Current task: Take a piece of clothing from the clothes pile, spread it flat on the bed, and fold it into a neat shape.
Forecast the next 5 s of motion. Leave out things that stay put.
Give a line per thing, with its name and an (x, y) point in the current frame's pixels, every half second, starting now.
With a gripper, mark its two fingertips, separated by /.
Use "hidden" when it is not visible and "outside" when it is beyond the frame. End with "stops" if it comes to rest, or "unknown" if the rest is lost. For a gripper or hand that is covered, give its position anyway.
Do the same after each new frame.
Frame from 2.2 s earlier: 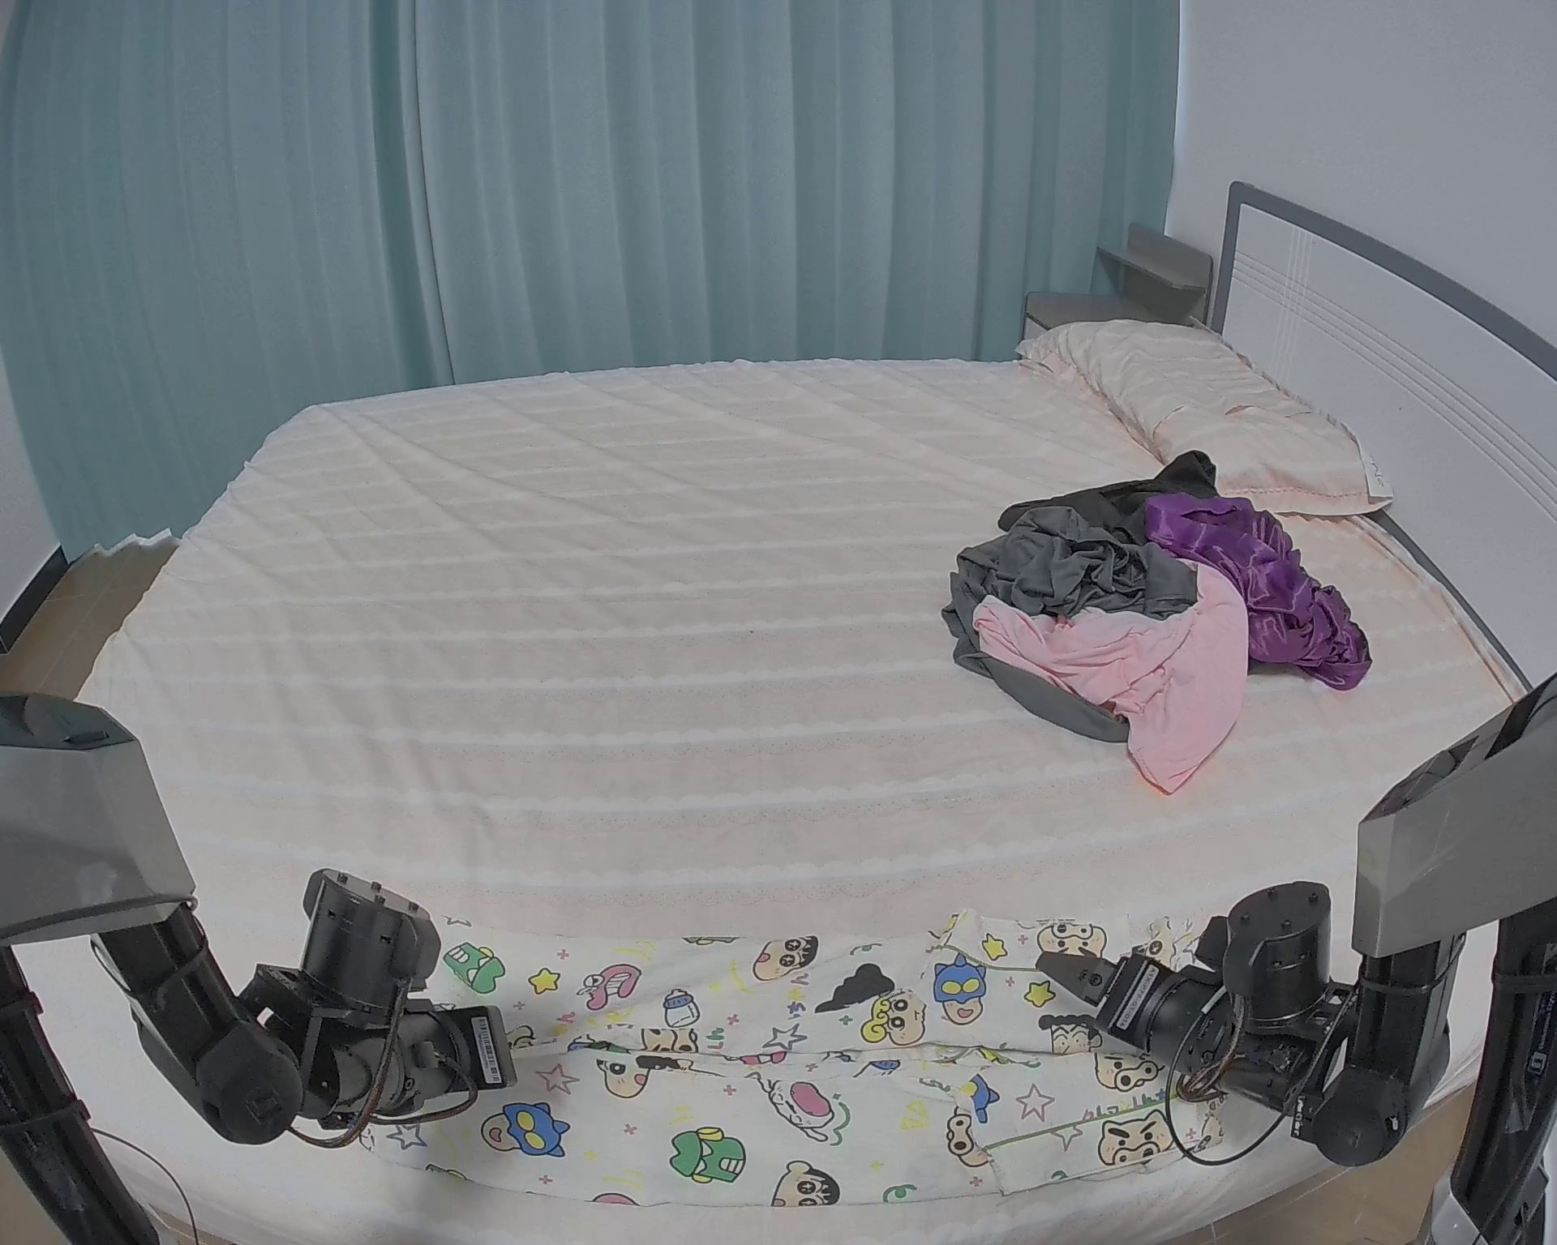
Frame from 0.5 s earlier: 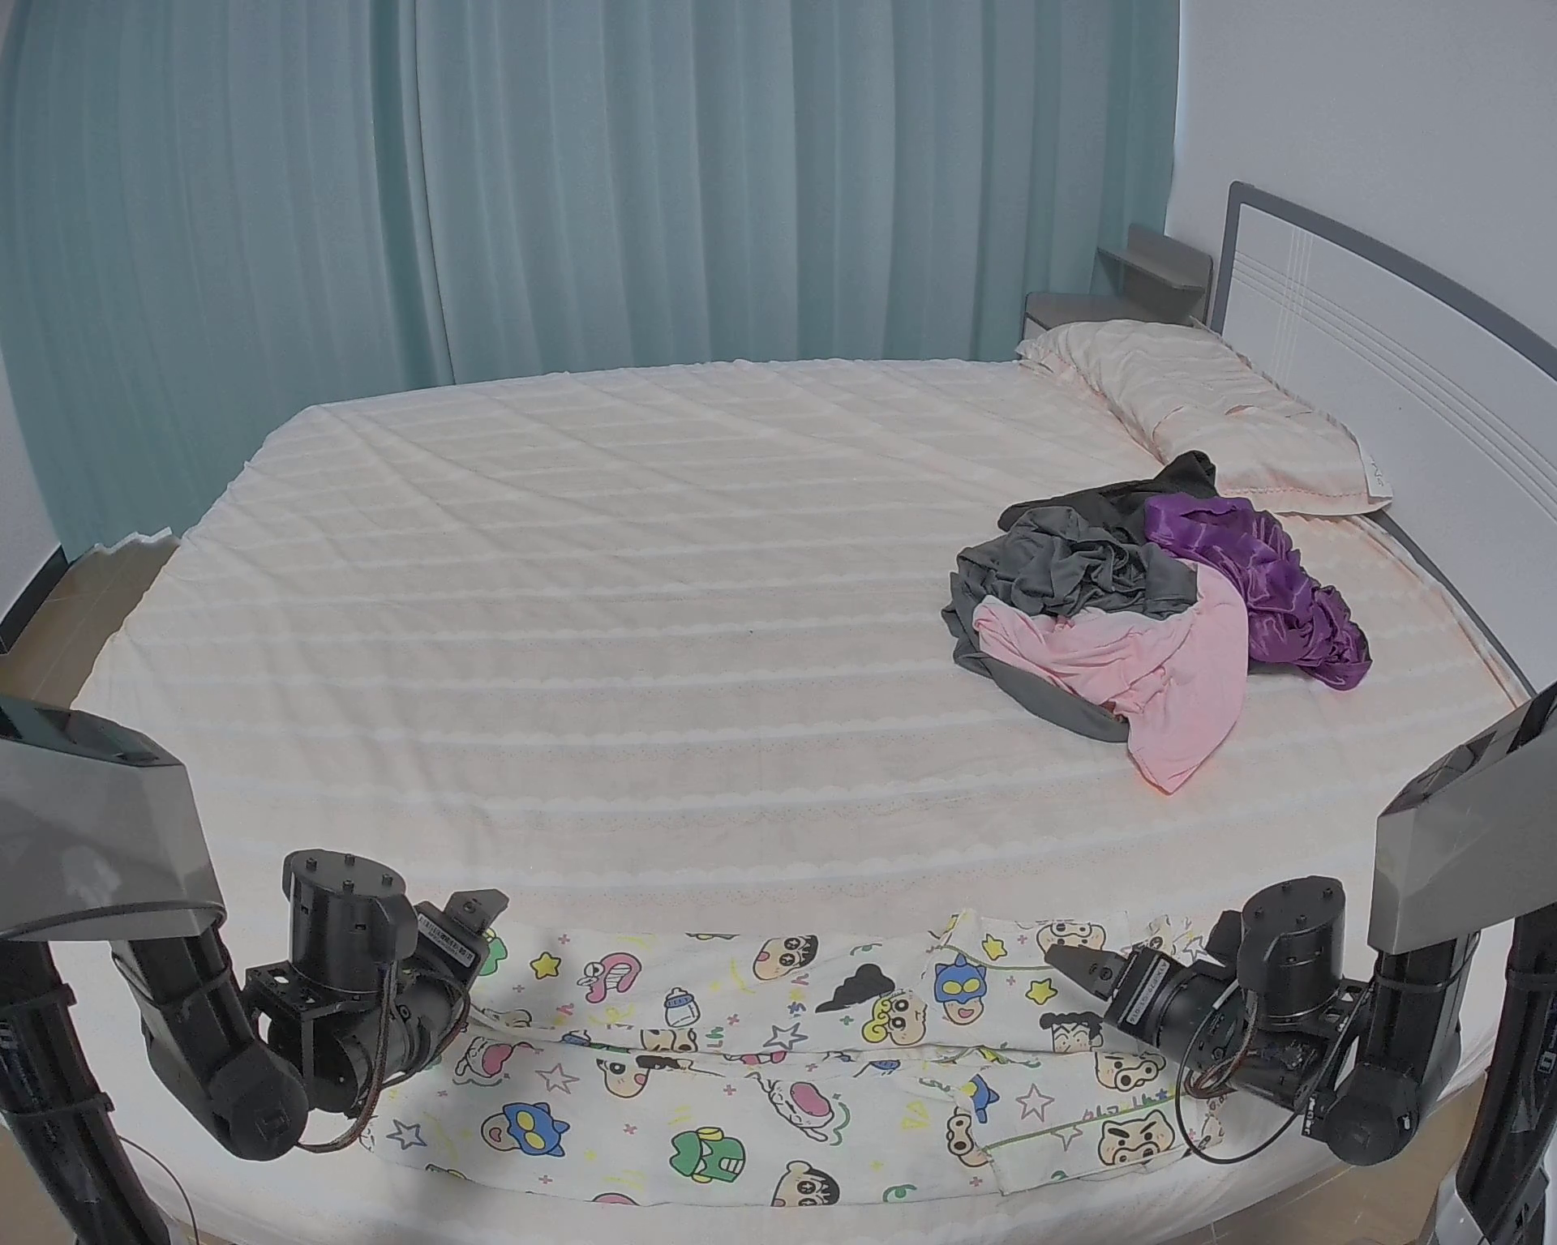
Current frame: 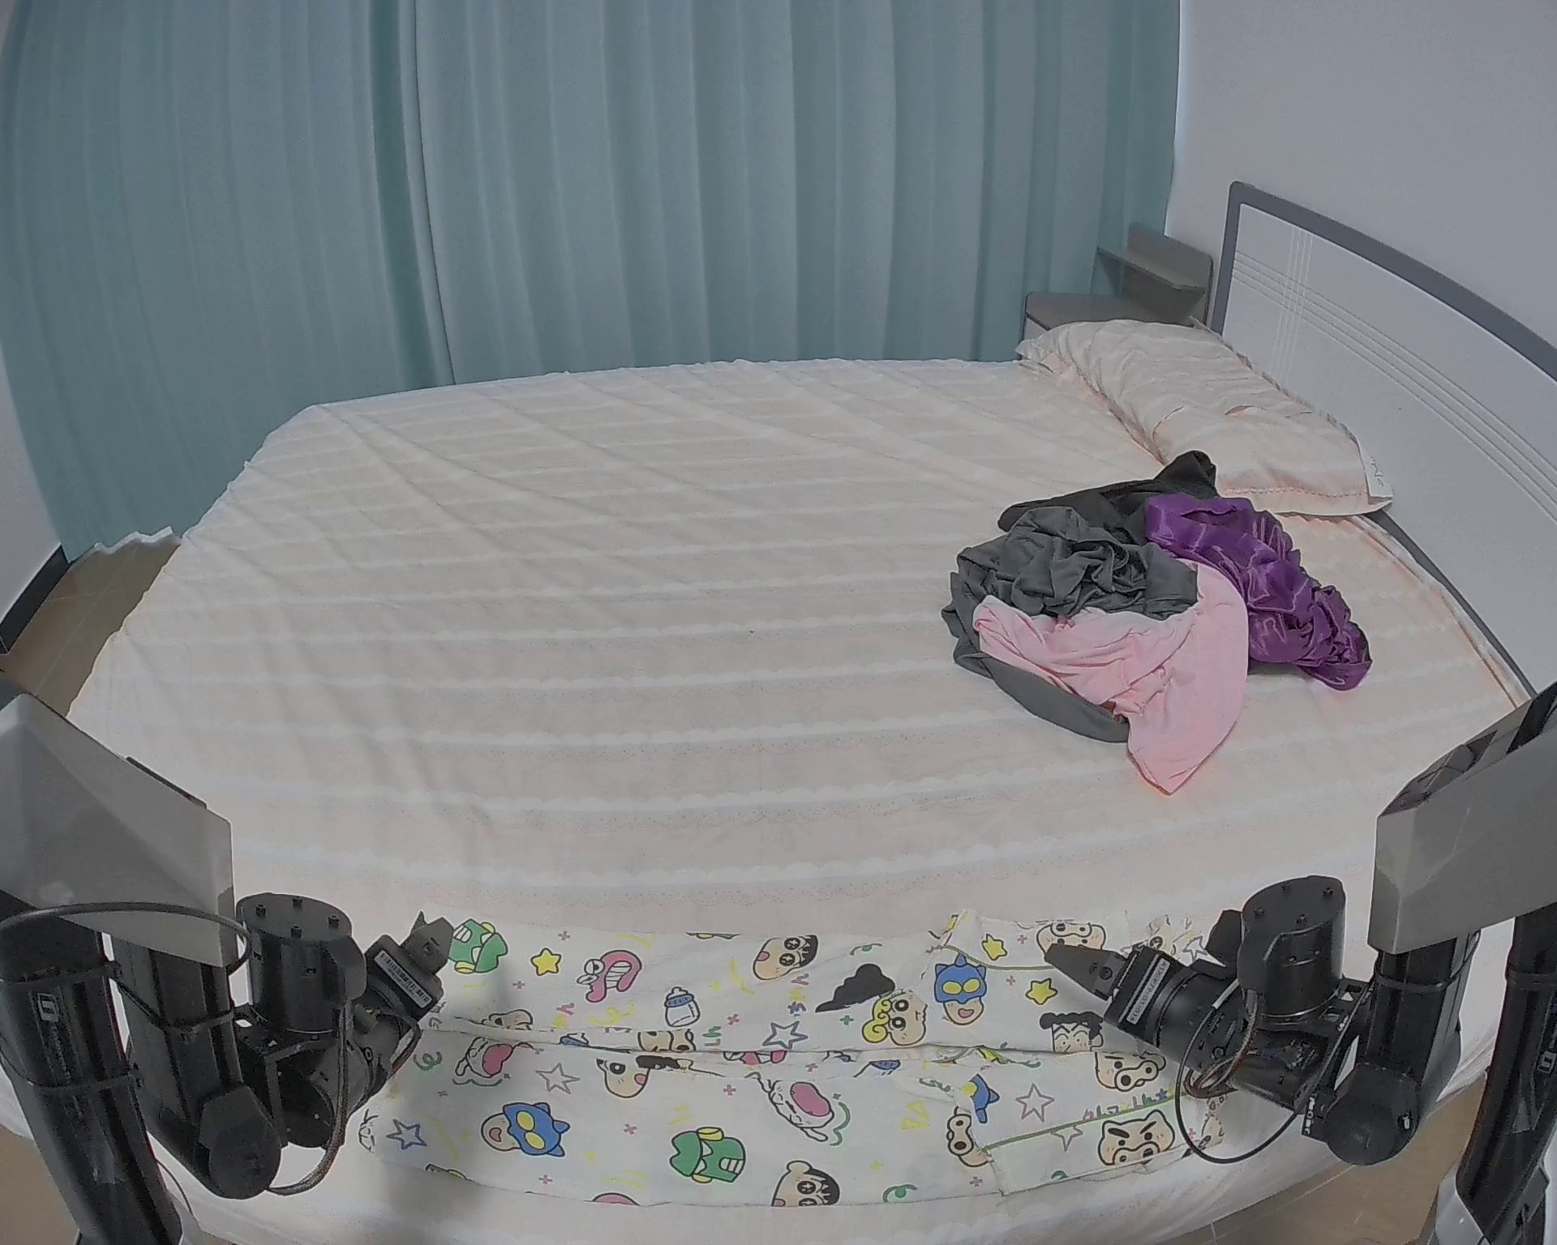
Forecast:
robot's left gripper: (370, 1001)/(443, 930) (361, 989)/(433, 920) (386, 969)/(440, 886) (385, 969)/(440, 885) (393, 981)/(449, 899) (412, 976)/(476, 895) (384, 902)/(456, 835) (392, 924)/(465, 877) (408, 929)/(480, 882) (443, 913)/(449, 910) (435, 896)/(439, 893)
robot's right gripper: (1055, 950)/(1131, 994) (1101, 933)/(1177, 971) (1092, 974)/(1165, 1003) (1133, 988)/(1137, 990) (1150, 996)/(1158, 999) (1135, 950)/(1209, 977) (1107, 862)/(1184, 891) (1047, 920)/(1124, 949) (1040, 943)/(1118, 970) stops

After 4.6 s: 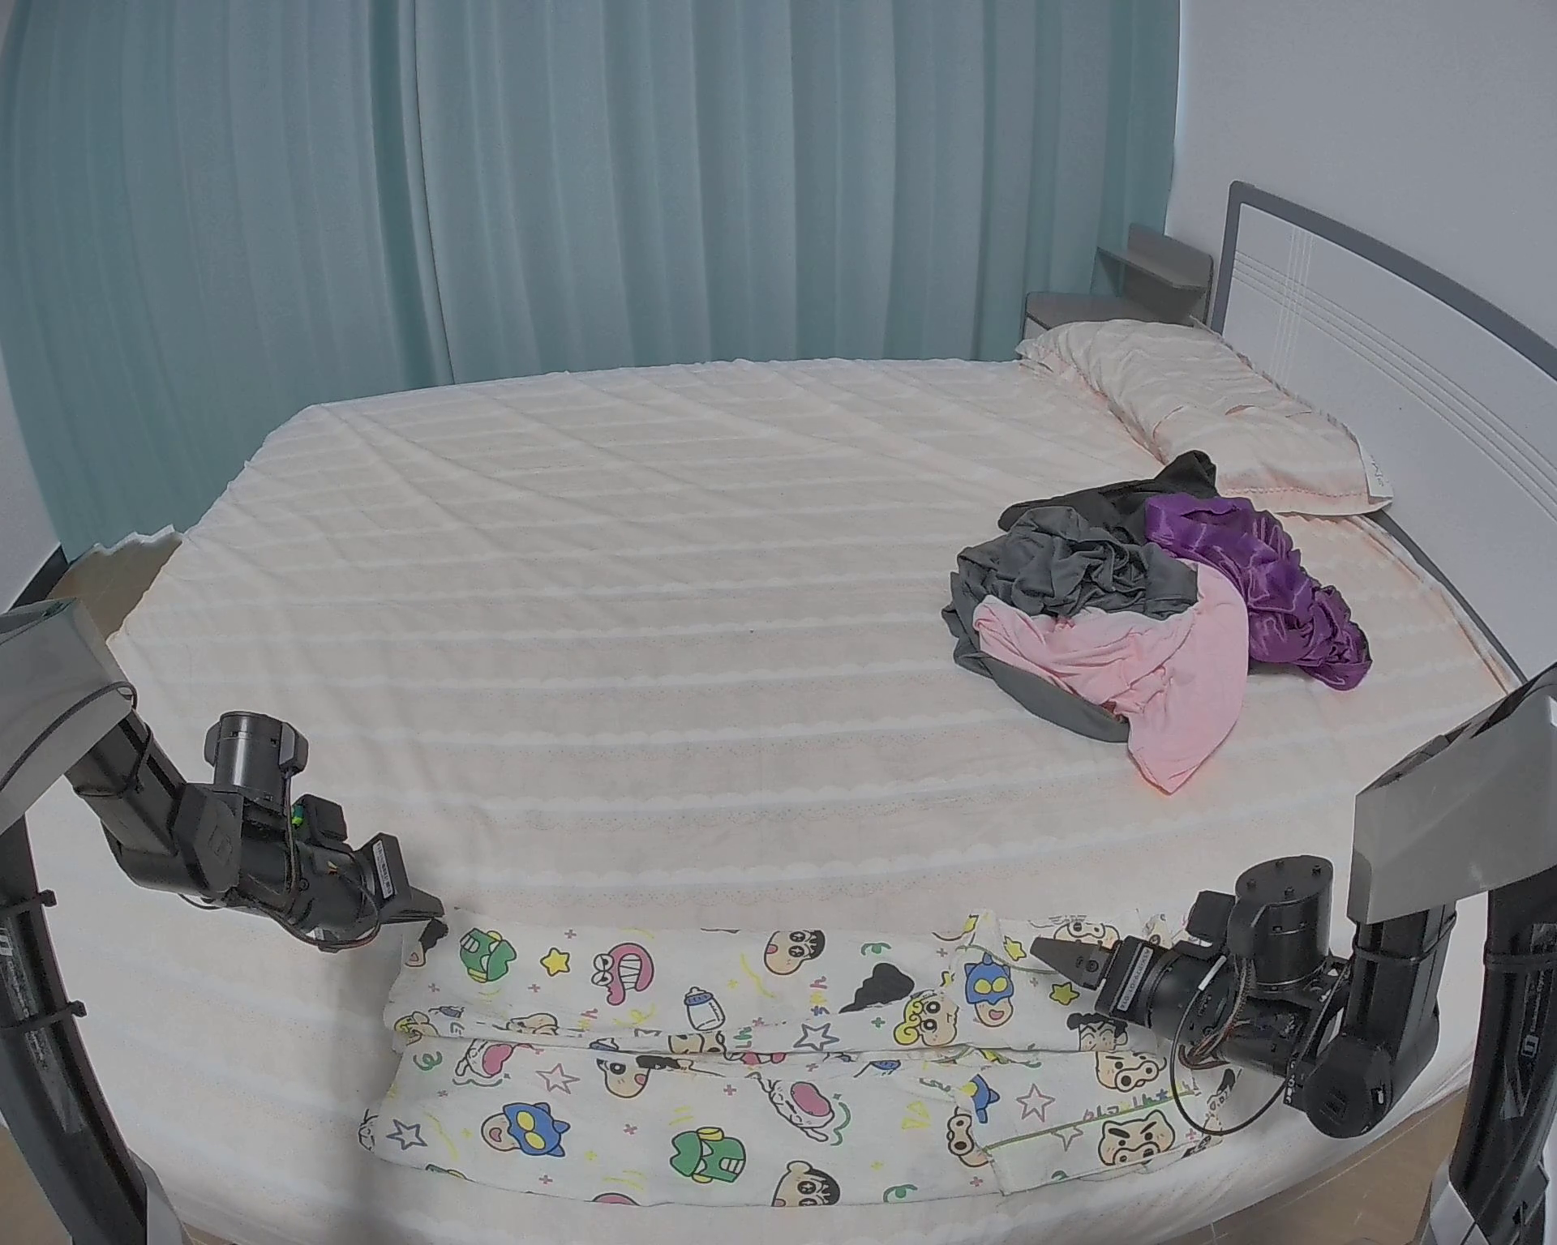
white cartoon-print shirt: (803, 1058) (800, 1055) (796, 1051) (797, 1052) (798, 1053) (798, 1053) (798, 1053) (796, 1053) (767, 1051) (688, 1044) (583, 1030)
robot's left gripper: (439, 911)/(444, 909) (432, 888)/(436, 886) (422, 873)/(426, 870) (392, 912)/(457, 866) (349, 981)/(425, 964) (381, 1023)/(466, 1020) (405, 1022)/(489, 1018) (456, 1029)/(464, 1028) (418, 1006)/(425, 1005) (303, 966)/(310, 965) (192, 900)/(198, 898)
robot's right gripper: (1039, 942)/(1118, 970) (1042, 941)/(1120, 969) (1042, 943)/(1120, 970) (1048, 941)/(1126, 969) (1077, 912)/(1153, 943) (1089, 904)/(1163, 937) (1088, 906)/(1162, 939) (1088, 906)/(1162, 940) (1100, 897)/(1172, 933) (1118, 881)/(1188, 920) (1130, 871)/(1198, 912)

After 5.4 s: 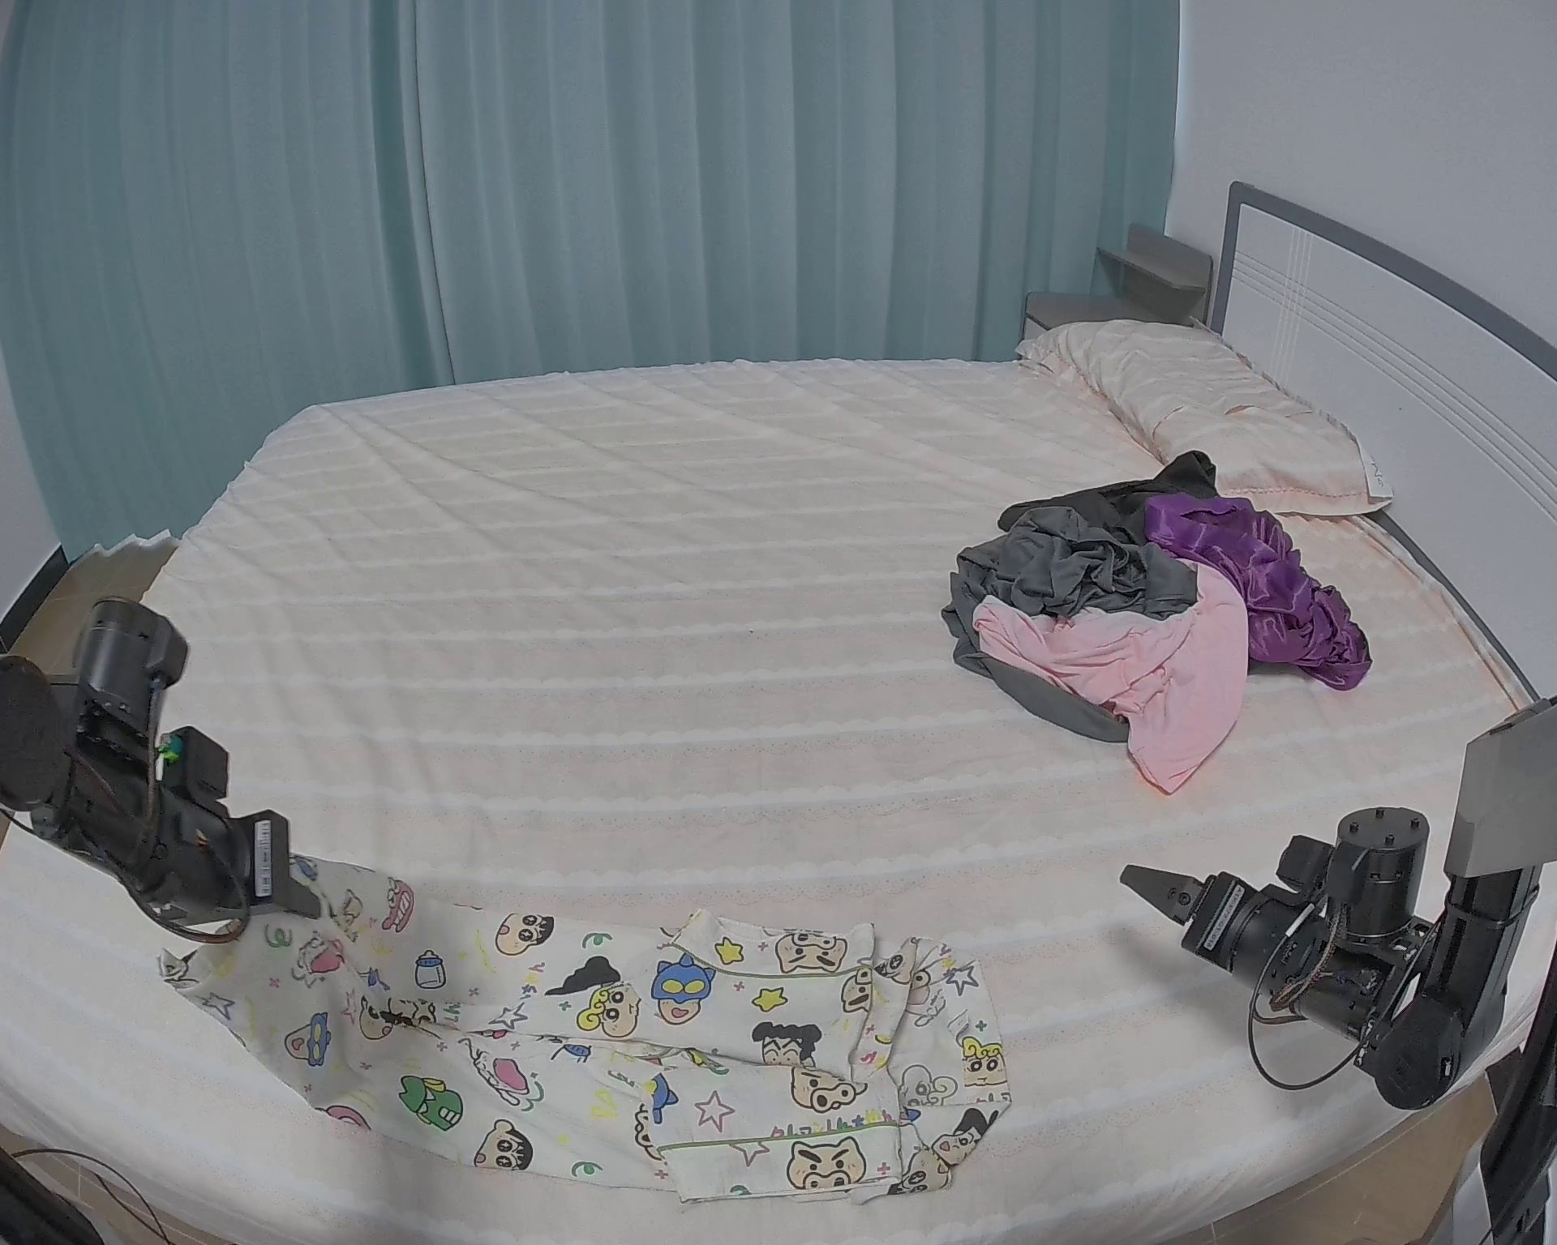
white cartoon-print shirt: (601, 1036) (715, 1058) (764, 1060) (781, 1058) (793, 1058) (793, 1055) (795, 1031) (795, 990) (832, 987) (868, 999) (871, 999)
robot's left gripper: (310, 912)/(319, 911) (587, 970)/(601, 970) (839, 984)/(855, 982) (866, 952)/(922, 942) (811, 971)/(977, 937) (693, 1025)/(851, 996) (559, 1119)/(690, 1093) (542, 1144)/(657, 1109) (522, 1137)/(626, 1091) stops
robot's right gripper: (1130, 872)/(1198, 913) (1128, 874)/(1197, 914) (1121, 881)/(1191, 919) (1120, 880)/(1190, 919) (1119, 884)/(1190, 922) (1118, 886)/(1188, 924) (1102, 905)/(1174, 941) (1082, 932)/(1154, 969) (1044, 991)/(1120, 1019) (1019, 1056)/(1098, 1073) (1070, 1077)/(1074, 1077)

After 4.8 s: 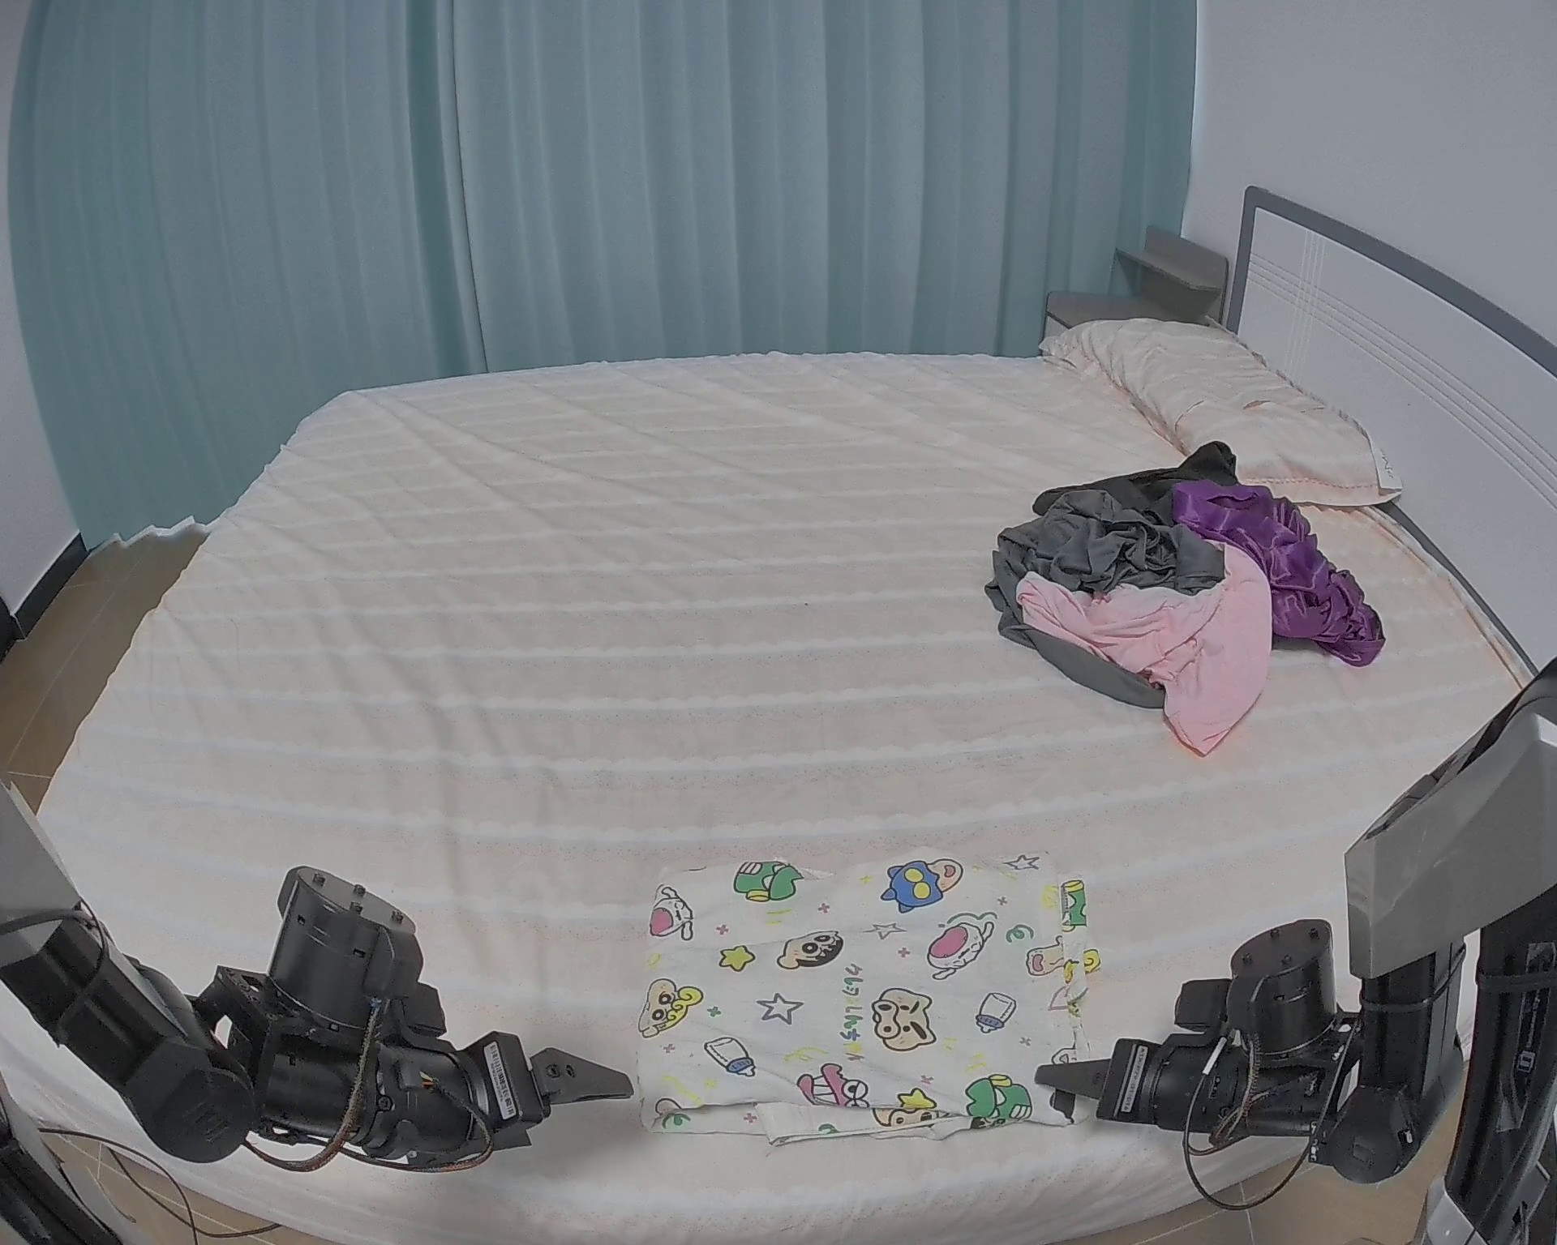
robot's left gripper: (525, 1136)/(627, 1088) (524, 1137)/(625, 1088) (526, 1134)/(627, 1084) (531, 1128)/(631, 1078) (533, 1130)/(633, 1081) (532, 1131)/(633, 1082) (532, 1132)/(632, 1083) (532, 1132)/(632, 1083) (543, 1088)/(641, 1035) (615, 983)/(712, 928) (651, 1001)/(753, 957)
robot's right gripper: (1044, 1070)/(1077, 1077) (1094, 1073)/(1098, 1074) (1077, 1023)/(1162, 1025) (1025, 873)/(1106, 898) (992, 869)/(1072, 896) (999, 855)/(1051, 880) (1047, 854)/(1051, 856) (1059, 847)/(1066, 852) (1053, 843)/(1120, 891) (1023, 948)/(1101, 976) (981, 971)/(1060, 993)

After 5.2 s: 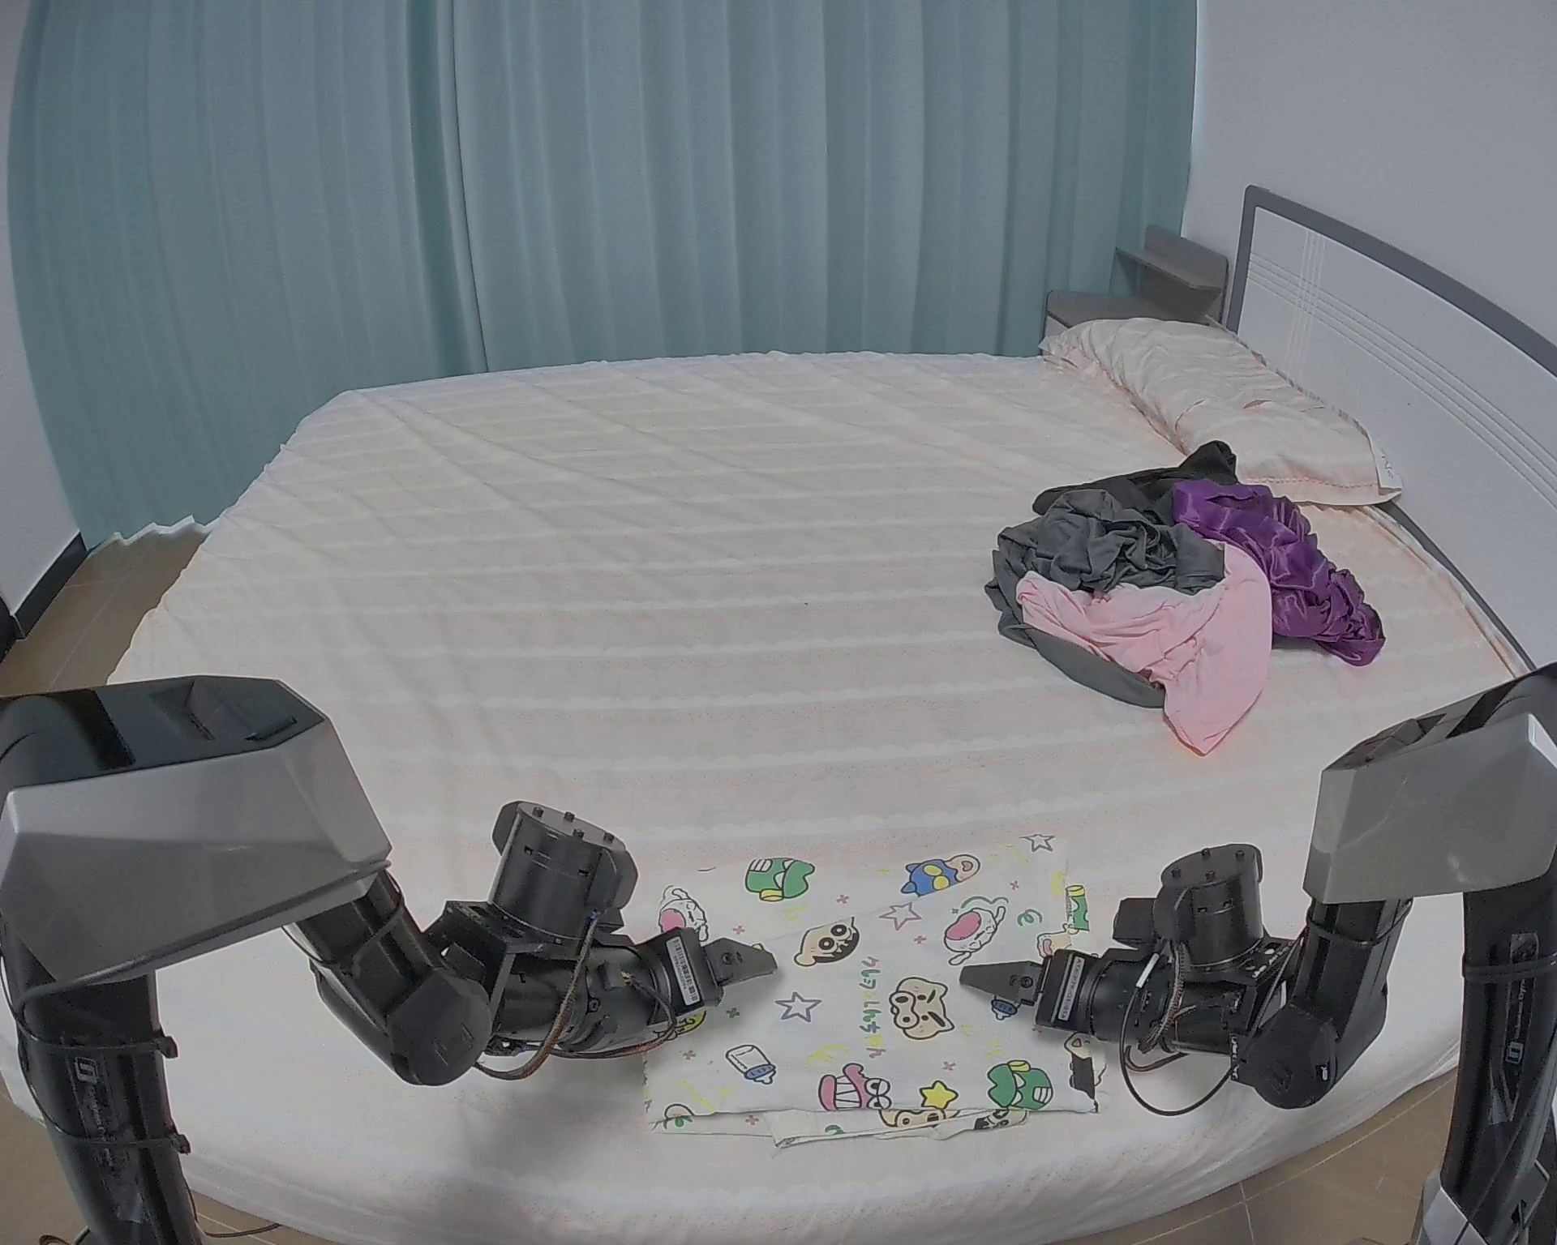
white cartoon-print shirt: (876, 990) (873, 997) (876, 997) (878, 992) (885, 995) (876, 999) (847, 1016) stops
robot's left gripper: (665, 1006)/(768, 963) (715, 989)/(725, 985) (710, 980)/(719, 975) (710, 970)/(720, 965) (713, 971)/(723, 965) (703, 983)/(712, 977) (589, 1049)/(699, 1017) (561, 995)/(664, 945) (571, 981)/(669, 918) (633, 995)/(732, 918) (636, 1075)/(745, 1019)
robot's right gripper: (966, 973)/(1045, 994) (990, 978)/(998, 981) (1004, 964)/(1012, 967) (1033, 940)/(1040, 943) (1041, 934)/(1048, 937) (1039, 933)/(1046, 936) (1024, 984)/(1102, 996) (1031, 1078)/(1107, 1067) (1071, 1111)/(1075, 1110) (1056, 1123)/(1105, 1106) (1052, 1101)/(1132, 1077)

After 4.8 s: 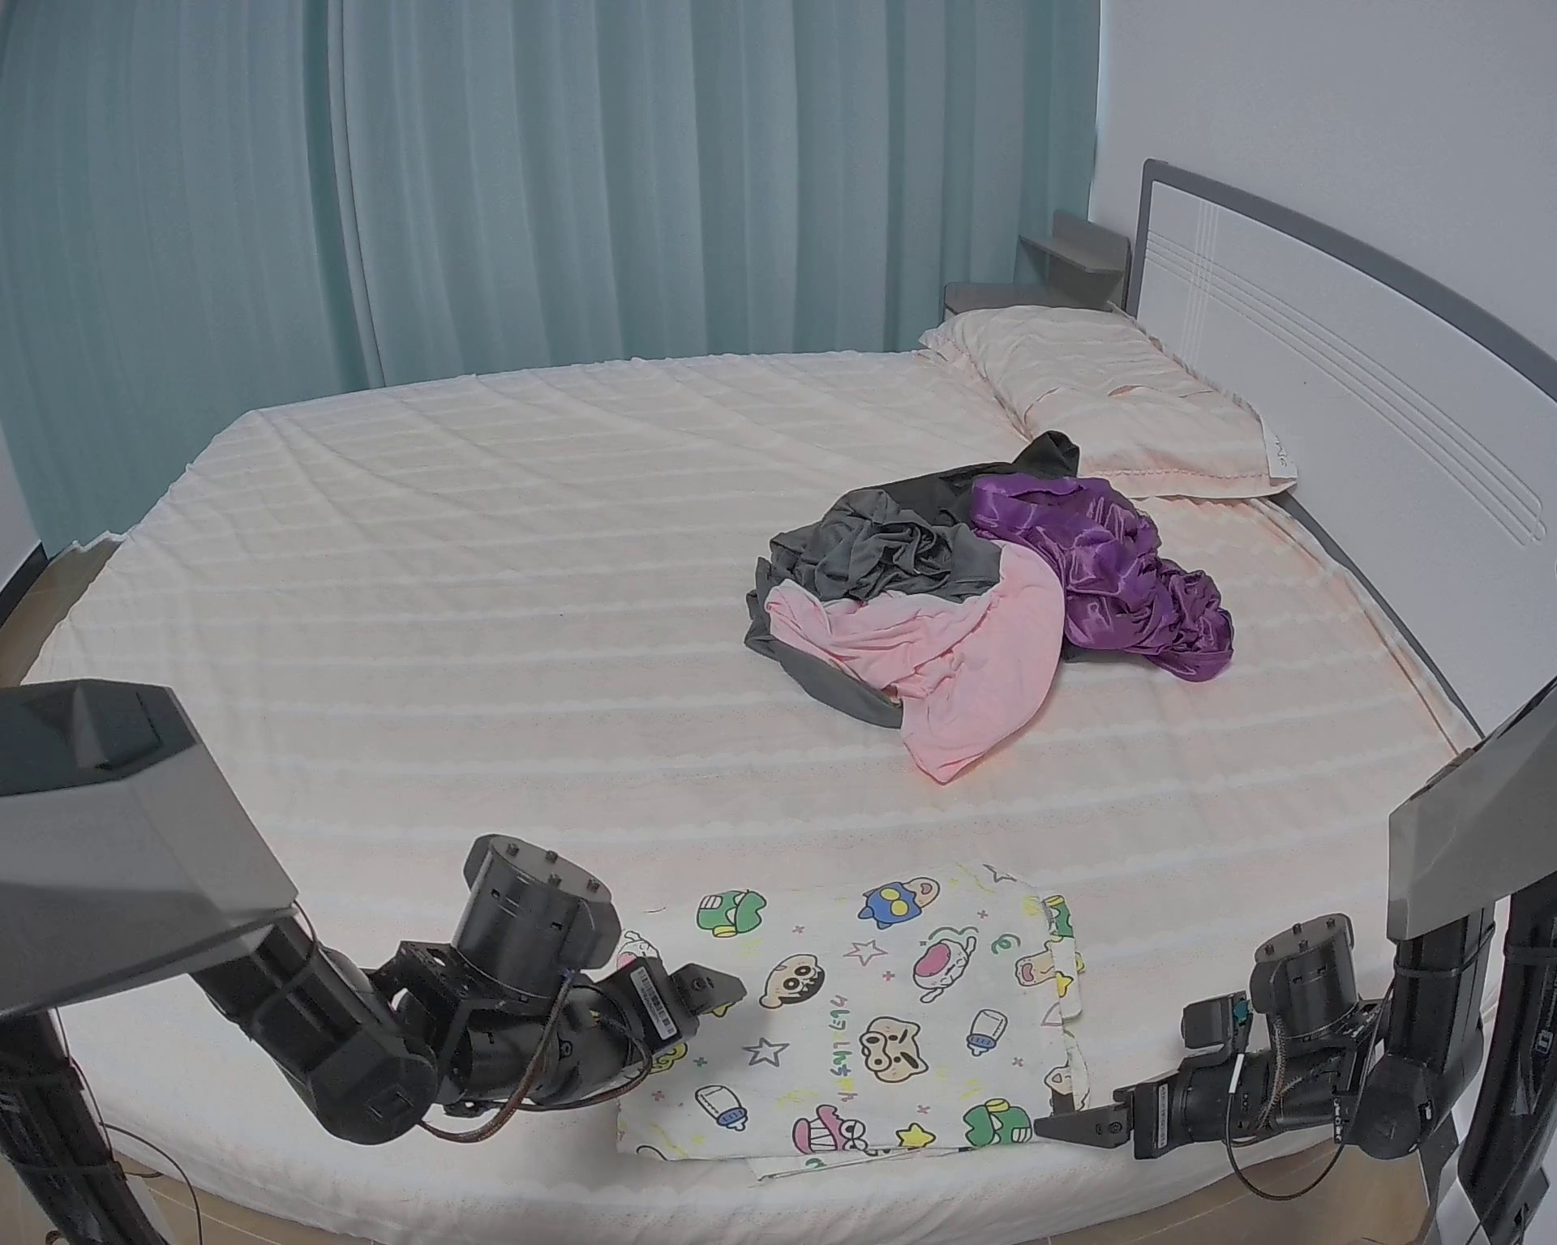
robot's left gripper: (631, 1052)/(737, 990) (638, 1089)/(748, 1035) (641, 1040)/(739, 967) (642, 1058)/(741, 988) (643, 1064)/(742, 996) (644, 1066)/(743, 998) (646, 1068)/(746, 1001) (641, 1058)/(739, 990) (509, 894)/(604, 823) (235, 793)/(325, 720) (73, 819)/(151, 757)
robot's right gripper: (1041, 1122)/(1120, 1096) (1065, 998)/(1140, 994) (1023, 848)/(1090, 887) (975, 847)/(1039, 898) (971, 845)/(1034, 896) (1016, 869)/(1019, 872) (1038, 863)/(1041, 866) (1038, 824)/(1099, 879) (1140, 768)/(1204, 820) (1280, 776)/(1341, 806) (1364, 901)/(1421, 906)

